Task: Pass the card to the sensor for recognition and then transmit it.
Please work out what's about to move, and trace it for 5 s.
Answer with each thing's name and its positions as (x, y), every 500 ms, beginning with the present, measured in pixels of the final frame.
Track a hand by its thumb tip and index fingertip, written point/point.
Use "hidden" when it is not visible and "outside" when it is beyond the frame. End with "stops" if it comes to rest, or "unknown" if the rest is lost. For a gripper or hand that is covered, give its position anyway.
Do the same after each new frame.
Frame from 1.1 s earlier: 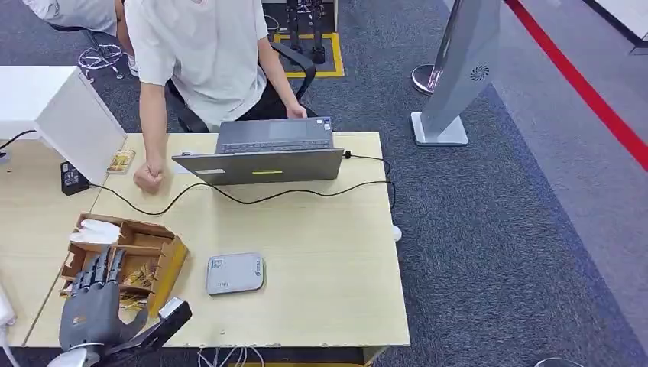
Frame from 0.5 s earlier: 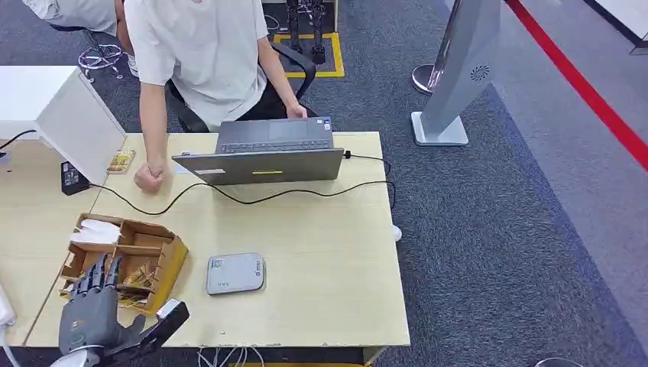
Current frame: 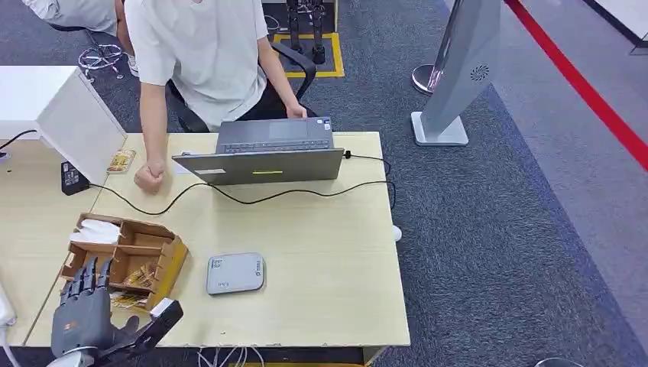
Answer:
cardboard organizer box: (124, 264) (124, 264) (122, 265) (122, 267) (122, 267) (127, 257) (128, 254) (137, 248) (133, 251) stops
yellow printed card: (124, 299) (124, 298) (125, 295) (126, 294) (125, 292) (110, 272) (107, 266) hidden (53, 104) hidden hidden
yellow printed card: (81, 291) (81, 291) (80, 296) (80, 300) (80, 300) hidden hidden (100, 320) (95, 326) (92, 329) (87, 332)
robot hand: (136, 317)/(108, 260) (131, 306)/(137, 283) (130, 299)/(142, 292) (131, 297)/(138, 292) (129, 295)/(137, 290) (109, 275)/(112, 267) (104, 269)/(106, 261) (74, 178)/(70, 167) (51, 124)/(51, 115) (50, 120)/(24, 79) outside
human hand on the left: (159, 174)/(154, 187) (159, 175)/(154, 187) (159, 175)/(154, 187) (159, 174)/(154, 186) (159, 175)/(154, 187) (158, 173)/(153, 185) (95, 172)/(105, 212) (91, 162)/(103, 206) (66, 123)/(77, 143) (81, 149)/(79, 166) (93, 209)/(81, 231)

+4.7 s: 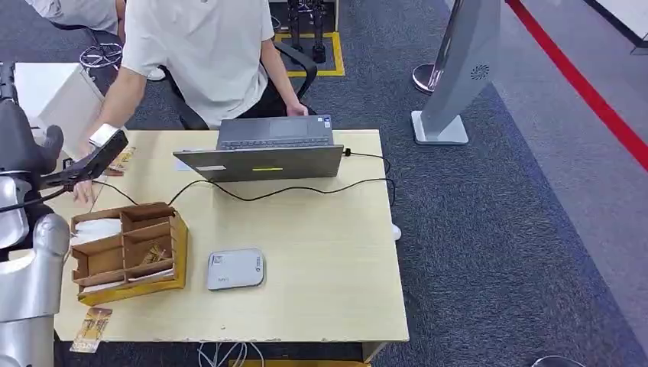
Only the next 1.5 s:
yellow printed card: (92, 329) (84, 334) (77, 338) (69, 343)
human hand on the left: (100, 178)/(89, 201) (88, 230)/(75, 250) (77, 282)/(61, 300) (65, 334)/(47, 350)
human hand on the right: (306, 114)/(298, 119) (301, 115)/(293, 119) (296, 116)/(288, 120) (291, 117)/(283, 121)

